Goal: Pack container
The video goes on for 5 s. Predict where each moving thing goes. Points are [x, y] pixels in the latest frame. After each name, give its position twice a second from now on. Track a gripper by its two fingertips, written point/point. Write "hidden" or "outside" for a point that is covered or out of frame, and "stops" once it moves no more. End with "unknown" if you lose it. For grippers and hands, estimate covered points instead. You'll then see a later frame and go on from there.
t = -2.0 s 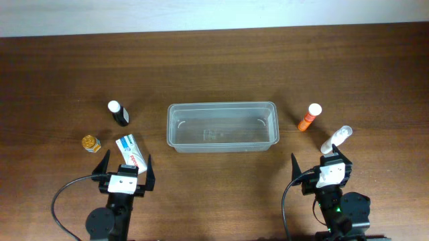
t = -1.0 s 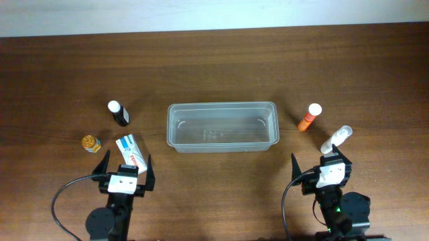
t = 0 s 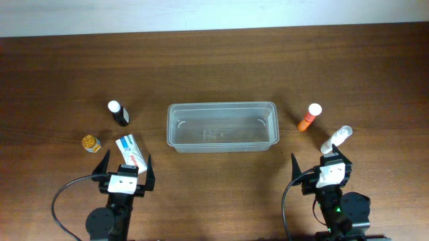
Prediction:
orange tube with white cap: [310, 117] [310, 117] [310, 117] [310, 117] [310, 117] [310, 117] [311, 119] [312, 121] [292, 96] [265, 112] [265, 118]
robot's left gripper: [111, 151]/[148, 156] [107, 149]/[145, 152] [101, 139]/[141, 141] [102, 109]/[139, 111] [119, 109]/[152, 110] stops
robot's right gripper: [294, 155]/[328, 147] [295, 154]/[329, 148] [311, 130]/[349, 130] [312, 89]/[350, 91] [304, 100]/[335, 106] [304, 111]/[322, 114] [309, 115]/[318, 117] [311, 117]/[315, 118] [287, 94]/[292, 93] [263, 112]/[267, 111] [262, 119]/[274, 116]

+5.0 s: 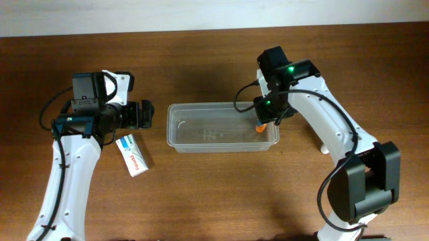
white bottle with clear cap: [337, 139] [337, 139] [337, 139] [337, 139] [337, 139] [338, 141] [334, 127] [289, 121] [269, 127] [264, 134] [264, 136]
robot's right gripper: [262, 119]/[274, 116] [264, 112]/[280, 108] [333, 89]/[370, 104] [329, 131]/[359, 149] [337, 133]/[349, 140] [340, 135]/[344, 137] [338, 126]/[342, 128] [288, 116]/[293, 116] [267, 123]/[271, 123] [259, 131]/[263, 131] [259, 138]/[270, 136]

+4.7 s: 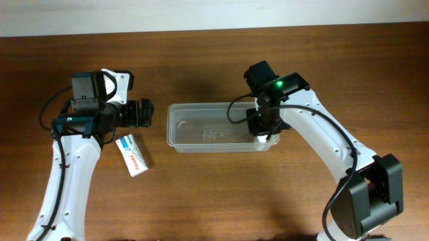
dark bottle with white cap: hidden hidden hidden hidden [119, 113] [118, 114] [116, 108] [157, 93] [210, 107] [236, 123] [243, 116]
robot's left gripper: [120, 107]/[152, 109] [120, 107]/[152, 109] [120, 107]/[152, 109] [93, 94]/[127, 89] [100, 108]/[129, 101] [108, 112]/[126, 108] [111, 107]/[119, 105] [140, 78]/[150, 78] [222, 98]/[231, 103] [236, 116]/[244, 121] [243, 108]/[251, 112]
robot's right gripper: [260, 132]/[264, 131] [258, 139]/[273, 137] [304, 82]/[344, 89] [336, 113]/[371, 128] [331, 115]/[364, 130] stops

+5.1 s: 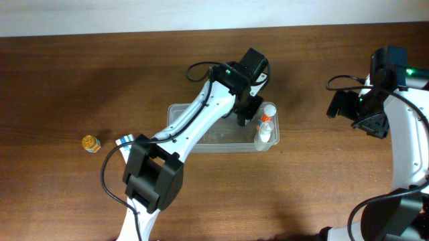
small jar with gold lid: [91, 144] [91, 144] [91, 144] [91, 144] [91, 144] [91, 144] [91, 144] [92, 144] [93, 133] hidden hidden
robot's left gripper: [244, 107]/[252, 112] [248, 115]/[257, 120] [244, 113]/[261, 122] [215, 73]/[240, 83] [96, 61]/[137, 59] [68, 123]/[100, 104] [83, 152]/[109, 133] [87, 152]/[109, 137] [89, 149]/[99, 142] [120, 93]/[133, 89] [215, 115]/[226, 117]

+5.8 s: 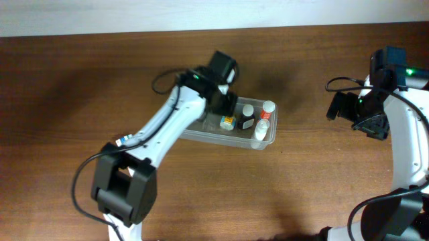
white Panadol box: [132, 155] [132, 155] [132, 155] [132, 155] [132, 155] [132, 155] [132, 155] [132, 155] [131, 156] hidden [206, 125]
clear plastic container: [221, 119] [222, 122] [223, 125] stops
robot's left gripper: [212, 109]/[232, 114] [165, 58]/[175, 58] [169, 97]/[179, 98] [151, 94]/[172, 92] [97, 115]/[123, 105] [118, 161]/[147, 148] [120, 164]/[145, 150] [124, 165]/[144, 154] [129, 162]/[138, 157] [152, 82]/[162, 83] [206, 116]/[214, 125]

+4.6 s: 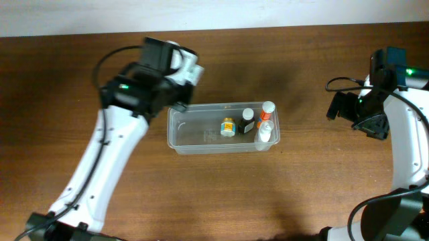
white Panadol box: hidden [206, 125] [202, 130] [198, 132] stops
robot's left gripper: [175, 86]/[185, 90] [203, 120]/[210, 128] [194, 122]/[205, 136] [137, 67]/[172, 80] [79, 82]/[117, 75] [89, 127]/[130, 124] [99, 167]/[138, 166] stops
robot's right gripper: [330, 118]/[363, 133] [330, 118]/[363, 133] [330, 118]/[363, 133] [317, 110]/[352, 118] [294, 96]/[330, 97] [322, 133]/[364, 137] [324, 170]/[365, 174] [328, 169]/[369, 175] [316, 138]/[355, 140] [299, 147]/[333, 145] [298, 147]/[332, 145]

